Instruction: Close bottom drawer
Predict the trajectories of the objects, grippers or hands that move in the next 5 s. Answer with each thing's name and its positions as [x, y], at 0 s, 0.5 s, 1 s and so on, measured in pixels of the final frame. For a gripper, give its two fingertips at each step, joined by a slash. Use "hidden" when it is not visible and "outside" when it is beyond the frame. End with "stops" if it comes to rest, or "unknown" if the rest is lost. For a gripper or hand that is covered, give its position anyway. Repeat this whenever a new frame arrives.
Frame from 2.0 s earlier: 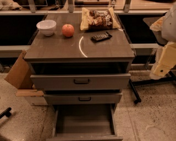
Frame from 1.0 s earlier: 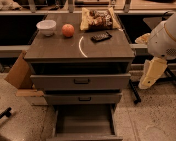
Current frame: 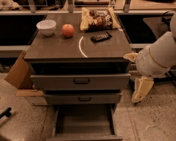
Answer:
robot gripper with yellow fingers: [124, 57]/[134, 101] [119, 66]/[132, 108] [118, 69]/[132, 111] [115, 76]/[131, 118] [111, 87]/[128, 126] [110, 88]/[127, 127] [108, 93]/[126, 131] [105, 102]/[123, 137] [100, 112]/[117, 140] [99, 115]/[115, 140] [98, 119]/[113, 140]

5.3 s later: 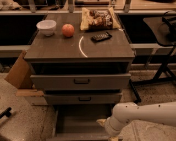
gray drawer with black handle: [85, 123] [85, 123] [85, 123] [85, 123] [85, 123] [85, 123] [85, 123] [85, 123] [84, 121] [84, 120] [84, 118]
robot gripper with yellow fingers: [97, 121]/[112, 140] [95, 125]/[110, 140] [94, 128]/[109, 140] [95, 131]/[107, 140] [97, 137]/[104, 140] [99, 140]/[102, 140] [102, 140]/[103, 140] [102, 140]/[103, 140] [101, 140]/[102, 140] [101, 140]/[102, 140] [101, 138]/[102, 140]

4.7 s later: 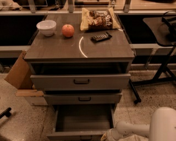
gray drawer with black handle: [84, 120] [84, 118] [84, 116] [84, 114] [84, 112] [84, 111] [84, 108] [84, 107] [84, 106] [84, 105] [85, 103]
robot gripper with yellow fingers: [101, 140]/[102, 140] [101, 137]/[102, 139] [101, 134]/[102, 136] [102, 131]/[102, 133] [102, 129]/[103, 131] [102, 126]/[102, 128] [102, 123]/[102, 125] [102, 121]/[102, 123] [102, 119]/[102, 121] [102, 117]/[102, 119] [101, 115]/[101, 117]

